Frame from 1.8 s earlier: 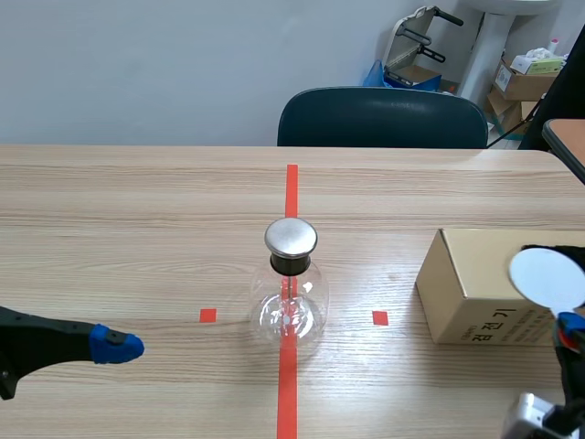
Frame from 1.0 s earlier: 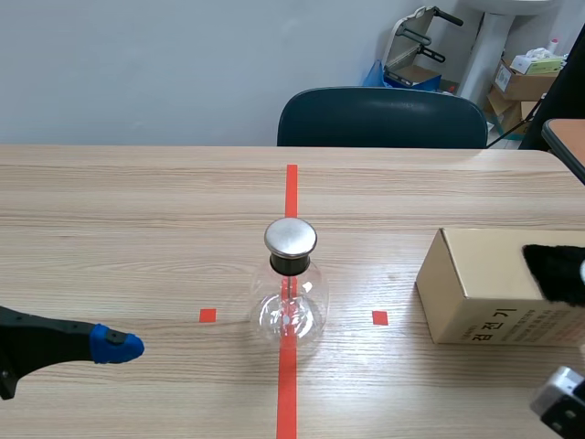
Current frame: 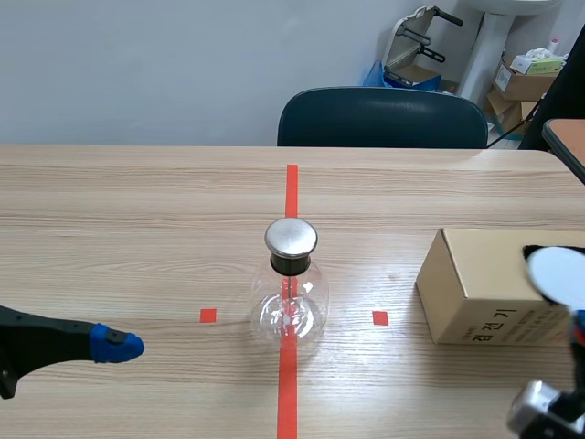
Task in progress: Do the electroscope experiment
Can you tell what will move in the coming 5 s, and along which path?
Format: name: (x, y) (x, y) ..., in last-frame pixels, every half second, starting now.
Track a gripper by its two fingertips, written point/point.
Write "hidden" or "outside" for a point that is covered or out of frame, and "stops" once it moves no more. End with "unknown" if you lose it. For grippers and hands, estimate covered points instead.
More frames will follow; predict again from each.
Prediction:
white paddle with red handle: (569, 291) (573, 287) (578, 282) hidden hidden (556, 161) (487, 160) (443, 174) (426, 189) (423, 192) (421, 193)
robot's left gripper: (139, 358)/outside (139, 358)/outside (140, 365)/outside (192, 358)/(203, 387) (229, 320)/(241, 338) (230, 313)/(242, 327) (220, 283)/(229, 293) (232, 311)/(235, 314) (238, 311)/(238, 311) (238, 318)/(238, 318) (237, 319)/(237, 319)
robot's right gripper: (583, 328)/(583, 327) outside outside outside outside (556, 198)/(557, 197) (479, 189)/(479, 188) (437, 209)/(437, 208) (424, 216)/(424, 215) (424, 216)/(424, 215) (423, 221)/(423, 220)

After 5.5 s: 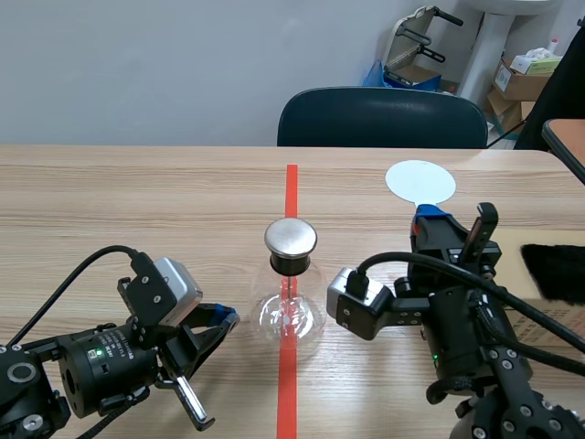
white paddle with red handle: (421, 192) (421, 192) (421, 192) (421, 192) (421, 192) (418, 192) (370, 208) (322, 224) (295, 234) (298, 234) (377, 212)
robot's left gripper: (237, 319)/(237, 319) (237, 319)/(237, 319) (237, 319)/(237, 319) (237, 319)/(237, 319) (237, 324)/(237, 324) (237, 326)/(237, 326) (238, 326)/(238, 326) (237, 338)/(237, 338) (244, 337)/(244, 337) stops
robot's right gripper: (423, 221)/(423, 220) (423, 221)/(423, 220) (423, 221)/(423, 220) (423, 221)/(423, 220) (423, 221)/(423, 220) (418, 221)/(418, 220) (361, 227)/(361, 227) (319, 257)/(319, 256) (308, 269)/(308, 268) (314, 266)/(314, 265) (386, 239)/(387, 238)

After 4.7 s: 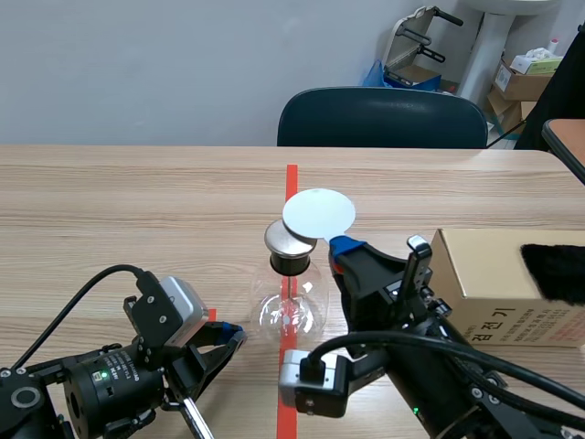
white paddle with red handle: (325, 224) (411, 204) (434, 203) (372, 209) (300, 235) (292, 239) (308, 233) (383, 208) (427, 204) stops
robot's right gripper: (339, 255)/(339, 254) (415, 235)/(415, 234) (434, 234)/(435, 233) (377, 242)/(377, 241) (315, 267)/(315, 266) (309, 271)/(309, 270) (315, 267)/(315, 266) (397, 237)/(397, 236) (429, 234)/(429, 233) stops

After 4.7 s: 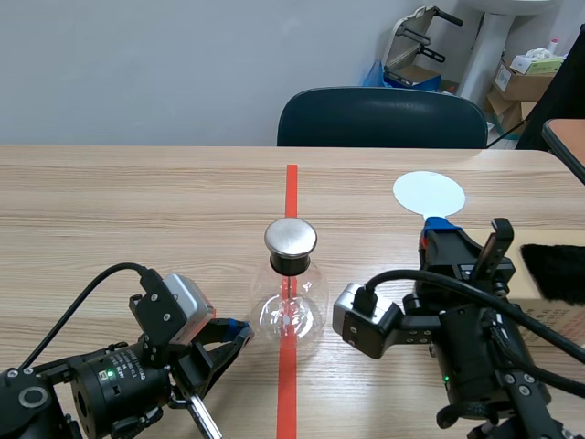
white paddle with red handle: (431, 203) (431, 203) (431, 203) (409, 205) (340, 221) (302, 235) (290, 241) stops
robot's right gripper: (431, 234)/(431, 233) (431, 234)/(431, 233) (431, 234)/(431, 233) (422, 235)/(423, 234) (343, 254)/(343, 253) (307, 273)/(307, 273) stops

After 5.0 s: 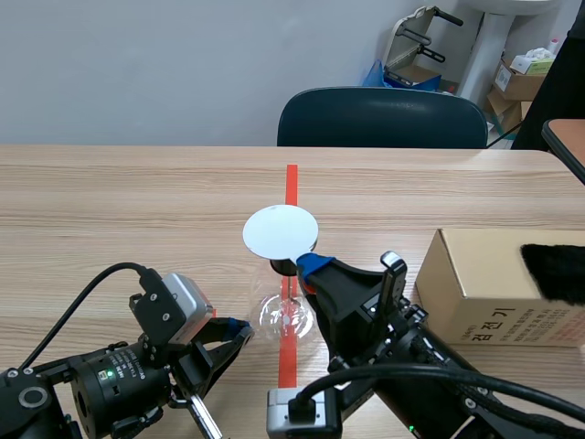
white paddle with red handle: (290, 241) (290, 241) (291, 241) (312, 232) (402, 208) (456, 204) (420, 206) (340, 221) (300, 235) (305, 233) (378, 213)
robot's right gripper: (307, 274)/(307, 273) (307, 274)/(307, 273) (307, 274)/(307, 273) (319, 266)/(319, 265) (408, 236)/(408, 235) (463, 234)/(464, 233) (425, 234)/(426, 233) (346, 252)/(346, 251) (311, 271)/(311, 270) (309, 271)/(309, 270) (383, 240)/(384, 239)

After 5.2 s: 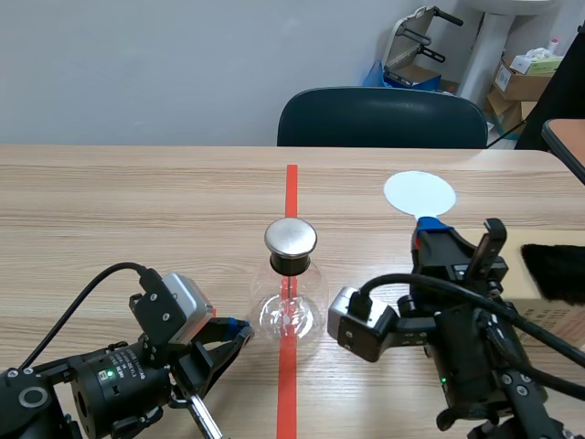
white paddle with red handle: (421, 203) (400, 205) (378, 208) (308, 233) (292, 240) (330, 224) (379, 210) (428, 205) (448, 203) stops
robot's right gripper: (421, 234)/(421, 233) (451, 233)/(451, 232) (386, 239)/(386, 239) (319, 266)/(319, 265) (308, 273)/(308, 272) (316, 267)/(316, 266) (399, 237)/(399, 236) (446, 233)/(447, 232) stops

